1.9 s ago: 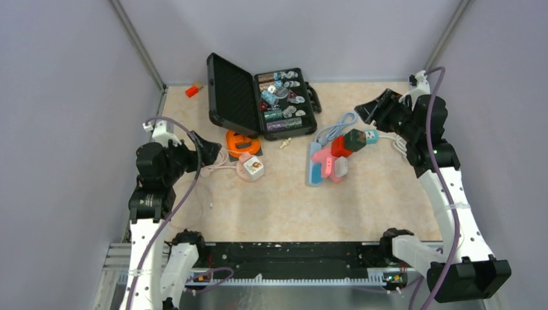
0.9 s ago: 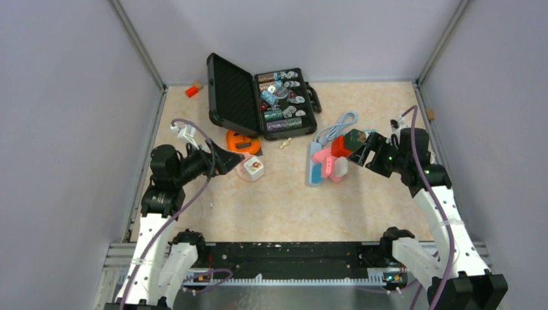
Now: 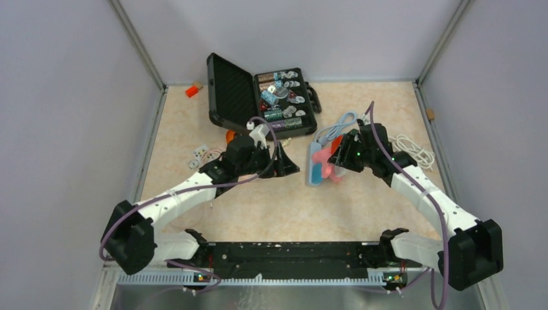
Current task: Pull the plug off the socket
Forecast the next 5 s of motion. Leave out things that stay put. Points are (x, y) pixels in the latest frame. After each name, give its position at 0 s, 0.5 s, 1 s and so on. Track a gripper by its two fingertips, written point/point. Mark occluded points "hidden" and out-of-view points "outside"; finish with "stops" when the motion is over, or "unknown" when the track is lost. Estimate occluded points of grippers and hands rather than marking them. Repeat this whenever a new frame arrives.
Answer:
pink plug adapter: (327, 167) (327, 167) (327, 167) (328, 167) (328, 167) (328, 167) (328, 167) (327, 163) (329, 157) (342, 164) (353, 171)
small white plug adapter: (341, 167) (341, 167) (341, 167) (340, 168) hidden hidden hidden hidden (325, 165) stops
blue plug adapter: (316, 174) (316, 174) (316, 174) (313, 173) (313, 172) (313, 171) (313, 171) (310, 167) (305, 163) stops
pink triangular socket: (329, 164) (329, 164) (329, 164) (328, 164) (327, 164) (327, 164) (327, 164) (324, 162) (319, 158) stops
light blue power strip: (315, 164) (315, 164) (315, 164) (313, 164) (313, 164) (313, 164) (313, 164) (310, 160) (306, 155) stops
robot's left gripper: (282, 170)/(299, 168) (292, 169)/(308, 168) (294, 169)/(311, 167) (300, 173)/(316, 172) (302, 175)/(315, 175) (302, 176)/(317, 176) (303, 175)/(316, 175) (304, 178)/(316, 176) (292, 177)/(306, 173) (291, 160)/(311, 158) (275, 142)/(298, 144)
robot's right gripper: (329, 160)/(339, 163) (323, 158)/(334, 161) (322, 163)/(331, 166) (325, 167)/(326, 167) (326, 167)/(329, 169) (325, 170)/(327, 171) (325, 170)/(327, 170) (326, 169)/(328, 170) (330, 158)/(332, 159) (346, 160)/(348, 161) (352, 178)/(354, 179)

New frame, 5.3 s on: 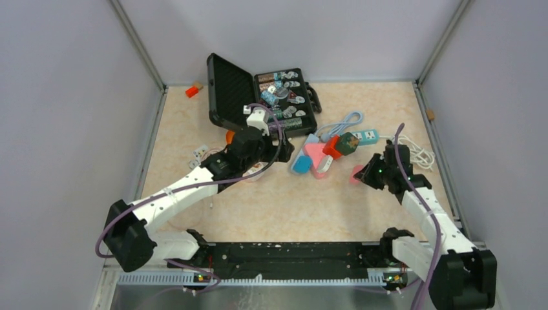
pink plug adapter: (358, 174) (364, 177) (370, 180) stops
small white plug adapter: (325, 164) (325, 164) (325, 164) (325, 164) (325, 165) (329, 168) (333, 172) stops
blue plug adapter: (301, 164) (301, 164) (301, 164) (301, 164) (301, 164) (307, 169) (312, 173) stops
pink triangular socket: (319, 158) (319, 158) (319, 158) (319, 158) (319, 158) (323, 162) (327, 166) stops
light blue power strip: (304, 154) (304, 154) (304, 154) (304, 154) (304, 154) (308, 158) (312, 162) stops
robot's left gripper: (269, 144)/(293, 146) (268, 147)/(292, 149) (267, 147)/(291, 149) (265, 146)/(289, 148) (269, 147)/(292, 149) (276, 155)/(298, 156) (295, 158)/(317, 158) (299, 163)/(320, 162) stops
robot's right gripper: (357, 176)/(359, 177) (369, 177)/(379, 189) (370, 168)/(382, 180) (342, 164)/(353, 174) (325, 160)/(336, 167) (329, 165)/(331, 166) (333, 170)/(338, 173) (328, 167)/(338, 172) (330, 170)/(334, 172) stops

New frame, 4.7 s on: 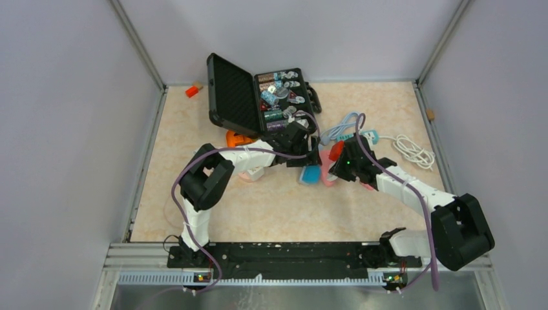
small white plug adapter: (334, 173) (336, 167) (342, 166) (353, 183) (352, 193) (354, 196) stops
robot's left gripper: (302, 164)/(320, 162) (302, 164)/(319, 161) (300, 163)/(320, 160) (300, 149)/(322, 149) (284, 150)/(306, 151) (282, 152)/(304, 153) (279, 149)/(302, 151) (281, 154)/(302, 155) (286, 159)/(303, 159) (292, 169)/(303, 170) (294, 172)/(301, 172)
robot's right gripper: (331, 171)/(334, 172) (333, 169)/(336, 171) (340, 164)/(342, 166) (350, 183)/(353, 185) (349, 189)/(352, 191) (352, 193)/(355, 195) (354, 189)/(370, 199) (328, 173)/(340, 180) (315, 171)/(325, 179) (310, 165)/(318, 170) (312, 171)/(320, 175)

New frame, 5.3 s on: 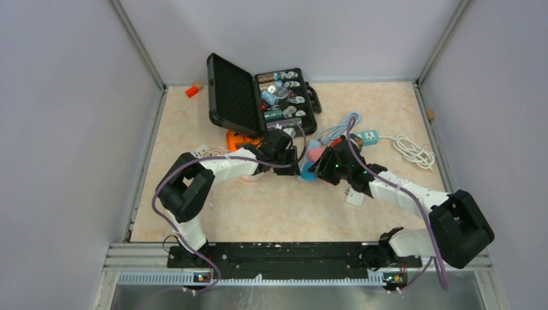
blue plug adapter: (309, 171) (309, 171) (310, 170) (313, 166) (329, 166) (336, 185) (336, 206) (340, 211) (343, 215) stops
robot's left gripper: (295, 173)/(300, 173) (297, 173)/(300, 173) (298, 174)/(301, 174) (301, 176)/(303, 175) (299, 175)/(305, 174) (298, 146)/(317, 148) (272, 161)/(294, 162) (260, 160)/(283, 159) (244, 156)/(268, 152) (223, 166)/(247, 157) (210, 186)/(232, 174)
robot's right gripper: (309, 170)/(317, 175) (307, 171)/(312, 174) (307, 174)/(309, 175) (310, 175)/(312, 177) (323, 166)/(325, 168) (335, 198)/(338, 200) (331, 212)/(333, 213) (340, 217)/(346, 222) (349, 195)/(361, 204) (316, 159)/(334, 163) (259, 175)/(277, 167)

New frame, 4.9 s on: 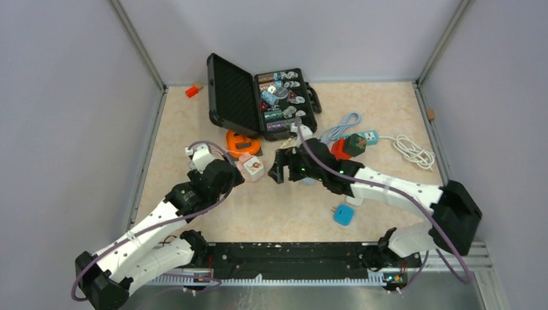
white cube adapter: (253, 168) (253, 168) hidden hidden hidden (265, 177) (265, 177) hidden hidden hidden hidden
round pink socket: (249, 170) (249, 170) (249, 170) (255, 174) (262, 179) stops
robot's left gripper: (215, 182)/(238, 171) (206, 188)/(226, 173) (212, 188)/(230, 174) (236, 185)/(247, 177) (247, 185)/(255, 179) (246, 183)/(255, 178) (246, 184)/(253, 178) (248, 182)/(254, 178) stops
robot's right gripper: (269, 172)/(287, 166) (241, 172)/(260, 161) (247, 173)/(260, 165) (257, 177)/(269, 171) (260, 184)/(280, 176) (261, 182)/(276, 174) stops

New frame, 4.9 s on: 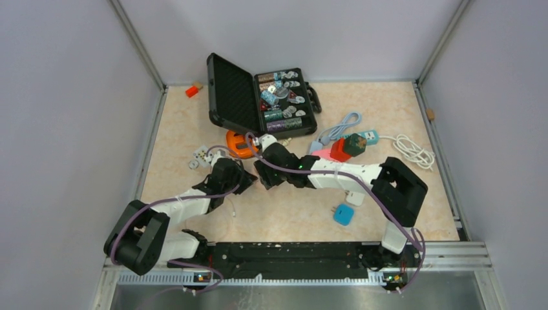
white cube adapter: hidden hidden hidden hidden hidden (267, 170) (290, 195) (297, 218) (300, 217) stops
robot's left gripper: (251, 181)/(255, 178) (252, 181)/(255, 178) (252, 180)/(255, 178) (252, 181)/(255, 178) (252, 181)/(255, 178) (251, 182)/(254, 179) (247, 179)/(262, 172) (247, 175)/(263, 170) (245, 175)/(263, 171) (241, 177)/(262, 174) (244, 175)/(264, 168)
robot's right gripper: (262, 181)/(274, 173) (263, 180)/(274, 172) (264, 179)/(275, 172) (264, 179)/(275, 172) (262, 180)/(274, 172) (259, 168)/(271, 160) (288, 191)/(300, 186) (293, 219)/(304, 215) (294, 216)/(307, 213) (295, 204)/(314, 199) (287, 179)/(298, 178)

